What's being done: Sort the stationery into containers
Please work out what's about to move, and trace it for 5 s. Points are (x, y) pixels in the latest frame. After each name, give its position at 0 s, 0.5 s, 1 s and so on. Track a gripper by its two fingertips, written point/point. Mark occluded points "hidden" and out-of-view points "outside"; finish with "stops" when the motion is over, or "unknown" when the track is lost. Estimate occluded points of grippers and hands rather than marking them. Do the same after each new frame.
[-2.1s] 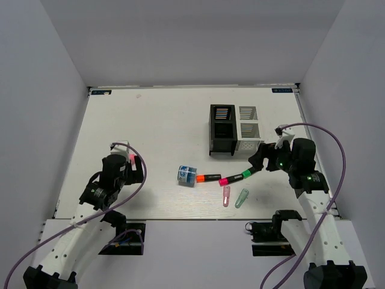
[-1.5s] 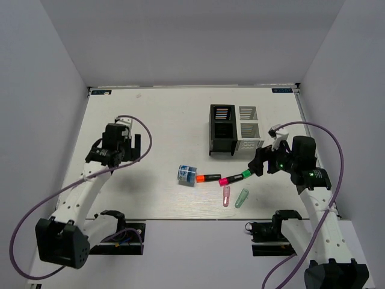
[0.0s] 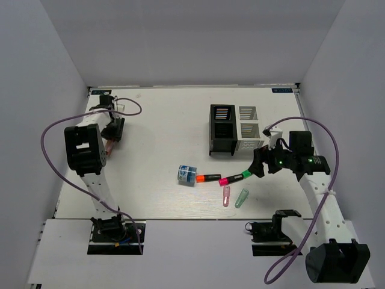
pink-capped clear tube: (111, 143) (138, 148) (177, 124) (219, 109) (226, 101) (225, 102) (222, 108) (220, 116) stops
robot's left gripper: (109, 140)/(118, 141) (138, 142)/(147, 142) (175, 111)/(185, 112) (222, 98)/(230, 101) (227, 88)/(235, 91) (224, 92)/(232, 96) (221, 100)/(229, 104) (225, 103)/(225, 103) (162, 161)/(182, 165) (170, 174)/(189, 177) (179, 174)/(198, 177)
robot's right gripper: (249, 169)/(264, 161) (251, 168)/(267, 160) (250, 170)/(260, 163) (249, 169)/(260, 162) (249, 169)/(261, 161) (249, 169)/(261, 161) (249, 170)/(261, 161) (255, 165)/(255, 165) stops

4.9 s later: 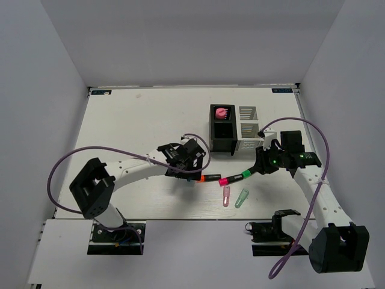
blue jar: (187, 175) (188, 175) (200, 165) (215, 148) (223, 142) (227, 143) (227, 143) (226, 139) (225, 128) (222, 126) (222, 126)
robot's left gripper: (177, 175)/(196, 178) (179, 174)/(195, 176) (181, 173)/(197, 175) (210, 150)/(224, 144) (217, 150)/(230, 141) (221, 150)/(234, 141) (221, 149)/(234, 140) (215, 146)/(231, 136) (166, 136)/(184, 127) (147, 167)/(167, 167) (144, 170)/(165, 171)
robot's right gripper: (254, 168)/(258, 167) (254, 168)/(258, 167) (244, 173)/(256, 164) (231, 166)/(233, 149) (227, 150)/(233, 136) (225, 148)/(230, 139) (225, 146)/(229, 138) (224, 143)/(229, 135) (224, 127)/(231, 121) (218, 129)/(227, 123) (219, 129)/(229, 122)

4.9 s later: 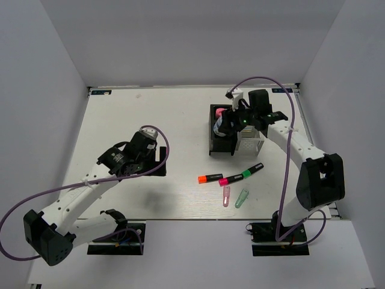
blue jar: (222, 125) (224, 127) (224, 129) (223, 131) (223, 134) (223, 134) (223, 134) (223, 134) hidden (223, 134) (223, 134)
orange highlighter: (211, 178) (211, 178) (211, 178) (211, 178) (211, 178) (211, 178) (210, 178) (209, 177) (213, 160) (236, 108) (245, 98)
robot's left gripper: (144, 170)/(165, 171) (147, 172)/(167, 174) (156, 170)/(176, 175) (165, 170)/(182, 177) (193, 173)/(193, 174) (204, 174)/(211, 184) (209, 172)/(215, 181) (208, 175)/(211, 179) (205, 170)/(209, 175) (235, 96)/(240, 98) (244, 98)/(248, 99)
robot's right gripper: (219, 129)/(228, 122) (222, 131)/(232, 123) (222, 133)/(231, 125) (222, 133)/(233, 123) (225, 140)/(236, 128) (237, 168)/(242, 160) (239, 168)/(245, 160) (240, 167)/(246, 159) (247, 162)/(247, 162) (249, 162)/(253, 159) (273, 150)/(273, 150)

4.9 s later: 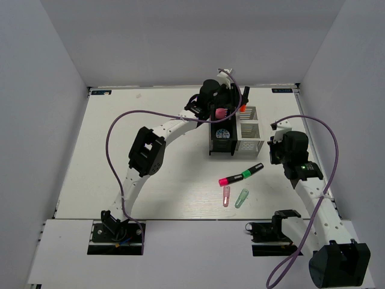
orange highlighter: (245, 99) (247, 93) (247, 98) (248, 107) (248, 117) (248, 117) (248, 117) (248, 117) (248, 117) hidden hidden
pink highlighter: (231, 179) (231, 179) (231, 179) (231, 179) (231, 179) (231, 179) (231, 179) (231, 179) (231, 179) (223, 154) (226, 133)
robot's left gripper: (244, 99)/(248, 100) (246, 93)/(250, 94) (248, 100)/(252, 101) (247, 101)/(252, 103) (250, 100)/(251, 100) (205, 109)/(224, 115) (144, 181)/(154, 183) stops
robot's right gripper: (272, 151)/(272, 151) (273, 150)/(273, 150) (270, 150)/(270, 150) (270, 150)/(270, 150) (263, 152)/(271, 150) (243, 188)/(242, 176) (231, 186)/(226, 175) (230, 185)/(227, 175) (227, 182)/(225, 179) (222, 175)/(221, 171) (235, 109)/(240, 106)

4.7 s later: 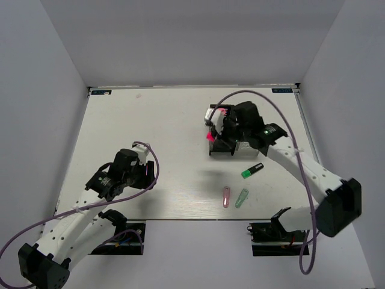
pink highlighter: (219, 141) (230, 129) (240, 116) (248, 107) (249, 113) stops
green highlighter: (253, 170) (253, 170) (253, 170) (253, 170) (253, 170) (253, 170) hidden (253, 170) (253, 173) (256, 176) (254, 159)
robot's left gripper: (143, 179)/(155, 181) (144, 178)/(156, 181) (144, 179)/(156, 182) (144, 180)/(156, 182) (151, 181)/(151, 181) stops
robot's right gripper: (214, 142)/(216, 137) (244, 109)/(249, 108) (250, 100)/(255, 100) (247, 101)/(252, 101) (247, 105)/(247, 105) (246, 185)/(243, 175) (248, 180)/(245, 171) (252, 174)/(247, 163) (252, 181)/(246, 171) (252, 181)/(248, 175) (248, 186)/(246, 182)

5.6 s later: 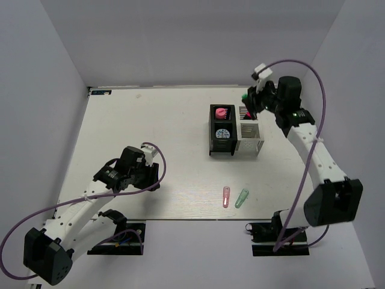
green highlighter: (249, 106) (249, 95) (251, 97) (246, 106) (242, 113) stops
translucent pink mini cutter: (226, 197) (226, 197) (226, 197) (226, 197) (226, 197) (226, 197) (226, 197) (226, 197) (226, 197) (222, 191) (235, 140)
robot's left gripper: (150, 183)/(159, 185) (150, 184)/(159, 186) (150, 184)/(159, 187) (150, 184)/(159, 187) (156, 186)/(156, 186) (201, 174)/(216, 182) (221, 179)/(231, 181) (219, 189)/(231, 191) (224, 196)/(228, 196) (219, 191)/(223, 192) (238, 134)/(243, 135)
robot's right gripper: (243, 100)/(247, 97) (251, 86)/(254, 86) (253, 88)/(256, 89) (249, 94)/(252, 94) (245, 98)/(250, 98) (262, 115)/(263, 115) (272, 153)/(272, 153) (273, 154)/(274, 154) (273, 154)/(274, 154) (273, 154)/(273, 154) (263, 157)/(265, 157)

